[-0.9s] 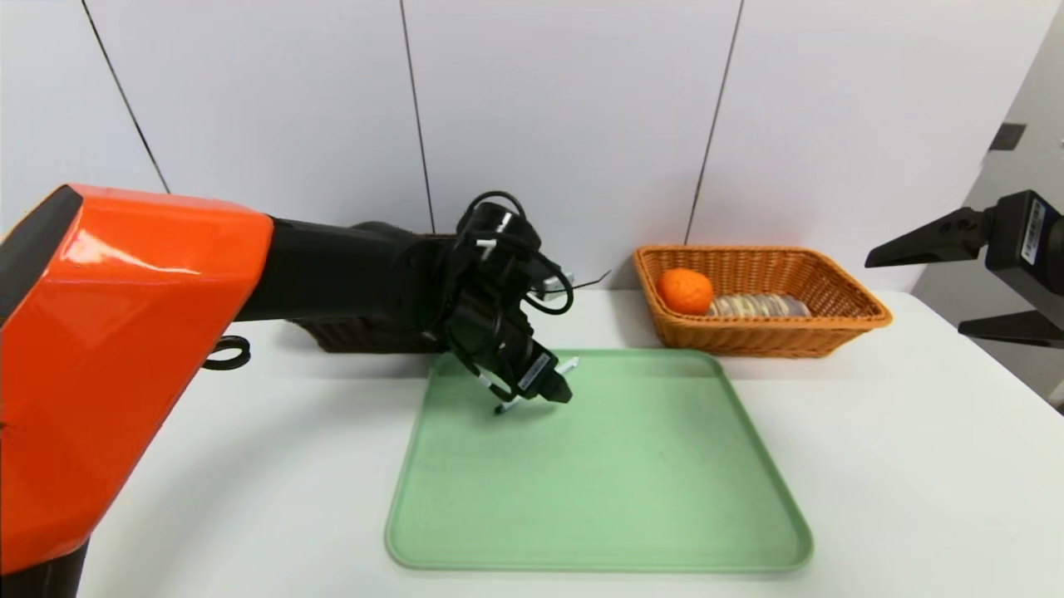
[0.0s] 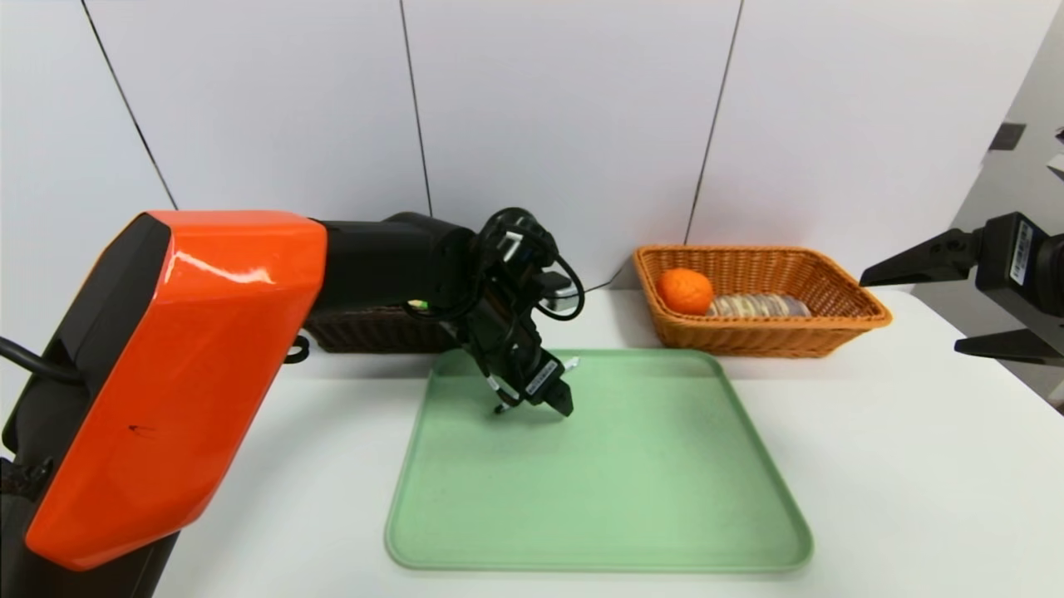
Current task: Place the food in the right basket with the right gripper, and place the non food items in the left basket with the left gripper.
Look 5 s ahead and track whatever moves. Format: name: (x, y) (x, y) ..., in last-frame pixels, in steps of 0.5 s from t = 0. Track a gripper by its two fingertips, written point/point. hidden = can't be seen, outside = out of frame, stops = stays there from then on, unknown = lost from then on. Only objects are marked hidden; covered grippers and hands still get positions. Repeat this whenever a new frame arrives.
white pen: (537, 385) (537, 385) (537, 385) (537, 385) (540, 389) (544, 393) (562, 360) (577, 302) (474, 229) (401, 242) (387, 256)
robot's left gripper: (517, 365)/(569, 406) (519, 367)/(570, 409) (520, 369)/(571, 412) (521, 371)/(572, 414) (527, 378)/(564, 410) (544, 397)/(545, 398) (547, 387)/(548, 388) (584, 304)/(586, 305) (486, 216)/(488, 216) (397, 237)/(399, 236) (369, 260)/(371, 259)
robot's right gripper: (878, 286)/(974, 346) (876, 284)/(972, 345) (880, 282)/(976, 343) (885, 280)/(981, 342) (891, 277)/(986, 340) (896, 273)/(992, 336) (903, 269)/(998, 333) (905, 273)/(1001, 336) (903, 278)/(1001, 340) (888, 284)/(989, 343) (871, 288)/(972, 344)

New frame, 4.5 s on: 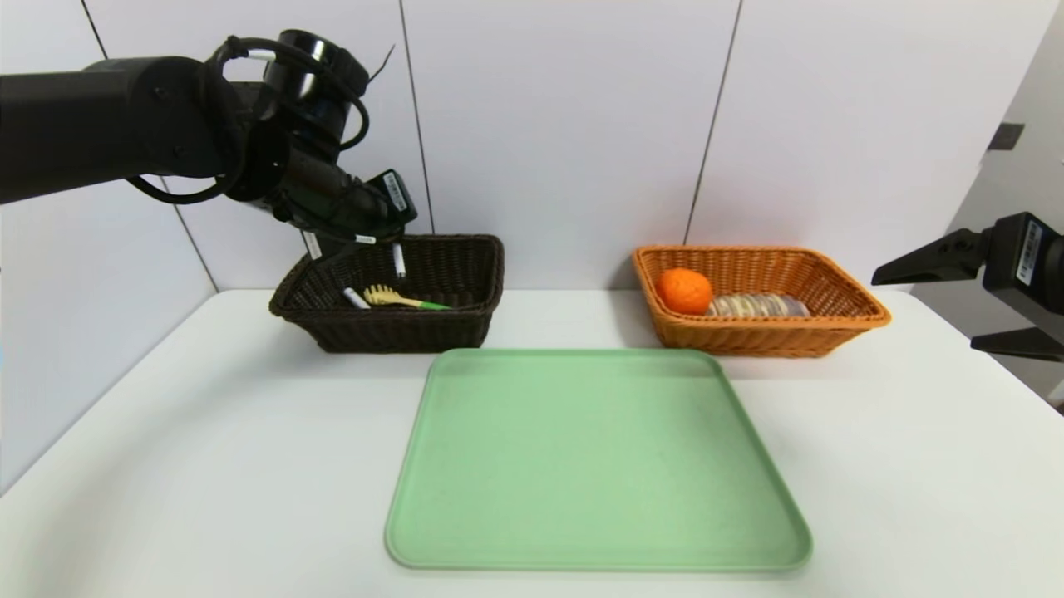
white pen: (396, 243) (386, 257) (377, 271) (369, 287) (367, 304) stops
robot's left gripper: (394, 239)/(396, 238) (369, 261)/(371, 260) (373, 270)/(374, 269) (374, 280)/(375, 279) (360, 296)/(389, 275) (333, 174)/(388, 144) (257, 148)/(361, 165) outside outside outside outside
robot's right gripper: (887, 284)/(988, 343) (871, 289)/(971, 344) (865, 286)/(964, 341) (865, 285)/(965, 341) (872, 283)/(974, 338) (873, 251)/(972, 294) (879, 261)/(989, 256) (987, 329)/outside outside outside outside

